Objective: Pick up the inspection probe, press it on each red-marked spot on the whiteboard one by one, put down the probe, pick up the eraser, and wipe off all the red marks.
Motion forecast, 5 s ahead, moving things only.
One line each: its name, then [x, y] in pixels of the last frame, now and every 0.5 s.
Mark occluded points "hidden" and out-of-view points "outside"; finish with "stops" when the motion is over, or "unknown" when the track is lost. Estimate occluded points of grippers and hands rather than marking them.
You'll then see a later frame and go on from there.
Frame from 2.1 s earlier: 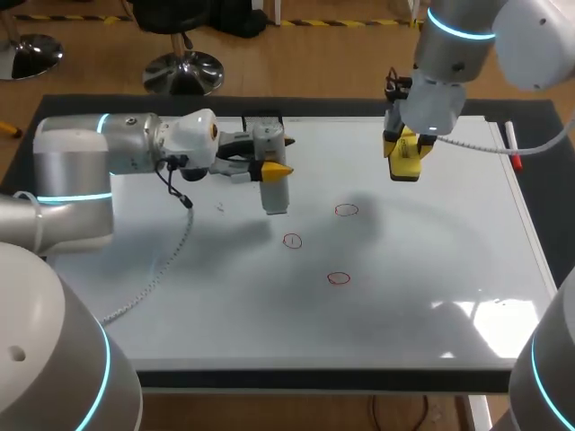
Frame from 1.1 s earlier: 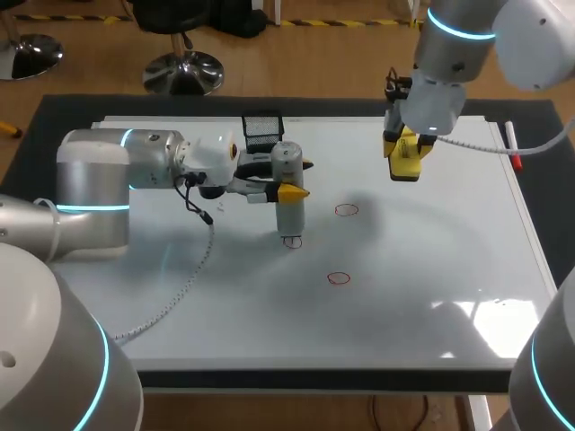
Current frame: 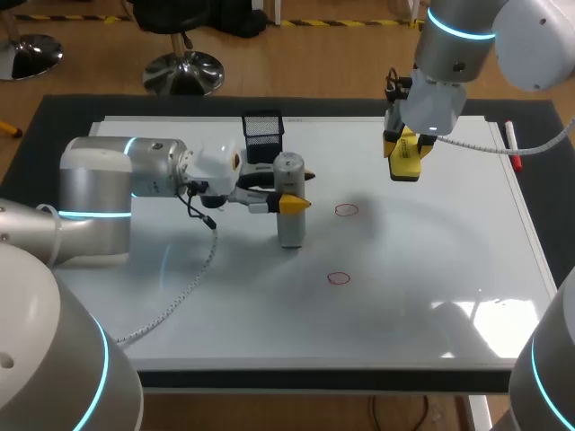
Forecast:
gray inspection probe: [290, 200] [291, 202] [291, 202] [282, 187] [272, 169] [251, 153] [226, 151] [217, 154] stops
yellow whiteboard eraser: [405, 154] [405, 154] [405, 154] [405, 154] [405, 154] [405, 154] [405, 154] [405, 154] [395, 156] [379, 159] [362, 163]
robot's left gripper: [305, 187] [306, 188] [307, 189] [307, 182] [297, 163] [265, 139] [239, 135] [230, 139] stops
robot's right gripper: [405, 154] [405, 154] [405, 154] [405, 154] [405, 154] [405, 154] [405, 154] [405, 154] [405, 154] [403, 154] [361, 163]

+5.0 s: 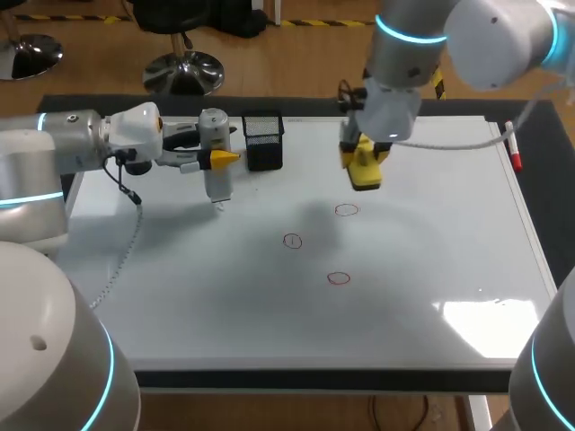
yellow whiteboard eraser: [362, 163] [330, 174] [308, 189] [298, 202] [294, 213] [290, 224] [288, 233] [291, 237] [297, 233] [304, 229] [306, 225]
robot's right gripper: [361, 163] [329, 173] [305, 190] [296, 202] [292, 215] [289, 224] [288, 231] [290, 236] [296, 239] [309, 239] [308, 220]

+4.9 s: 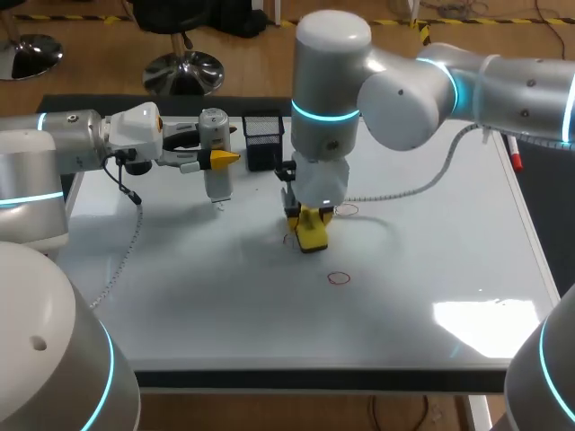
yellow whiteboard eraser: [309, 225] [295, 222] [286, 227] [285, 233] [295, 235] [306, 236] [313, 235] [295, 233] [285, 240] [290, 242] [304, 239]
robot's right gripper: [309, 226] [296, 219] [283, 224] [285, 234] [291, 236] [306, 237] [312, 234] [295, 230] [282, 240] [289, 242] [308, 239]

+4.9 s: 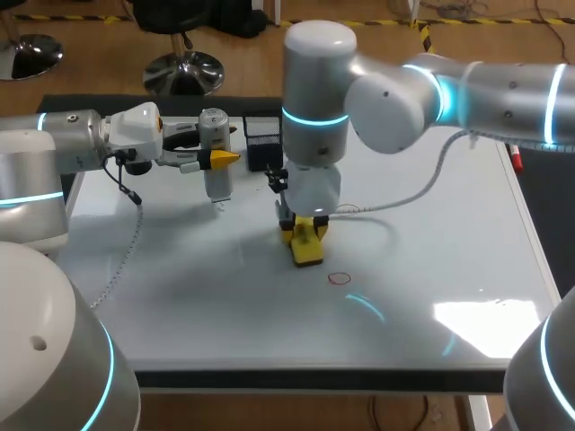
yellow whiteboard eraser: [304, 240] [305, 236] [303, 229] [285, 235] [283, 244] [291, 244] [301, 241] [308, 233] [320, 213] [343, 199] [370, 191]
robot's right gripper: [305, 240] [313, 238] [303, 228] [282, 232] [283, 244] [295, 244] [306, 240] [308, 231] [320, 212] [344, 199] [376, 192]

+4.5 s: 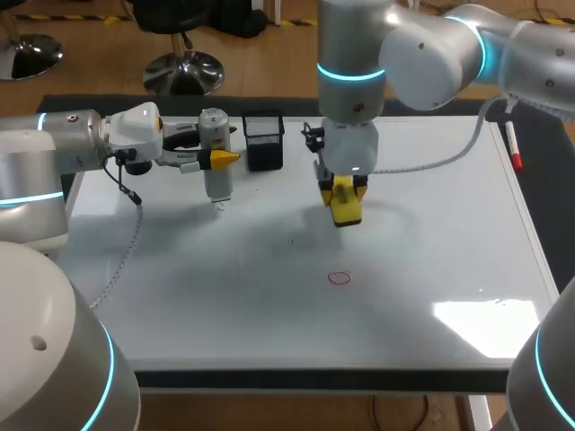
gray inspection probe: [216, 155] [216, 155] [216, 155] [216, 155] [216, 155] [216, 155] [216, 155] [216, 155] [216, 155] [216, 155] [237, 153]
yellow whiteboard eraser: [343, 199] [370, 191] [396, 182] [422, 174] [445, 171] [462, 165] [465, 153] [458, 141] [456, 137] stops
robot's right gripper: [344, 199] [376, 192] [399, 182] [422, 173] [446, 170] [462, 166] [464, 153] [457, 143] stops

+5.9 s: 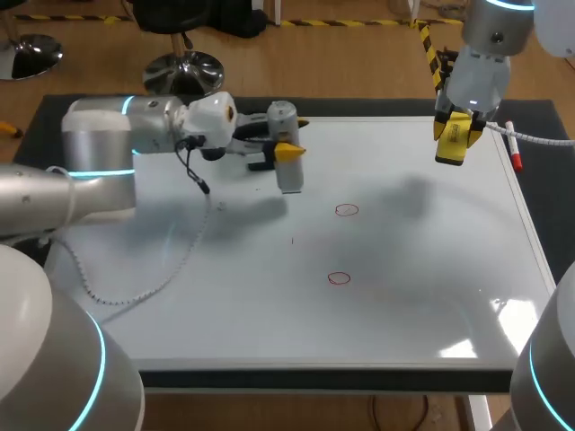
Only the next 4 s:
gray inspection probe: [287, 147] [310, 147] [328, 153] [340, 160] [346, 165] [348, 168] [350, 171] stops
robot's left gripper: [298, 134] [326, 134] [343, 140] [355, 147] [361, 153] [365, 158] [366, 160] stops

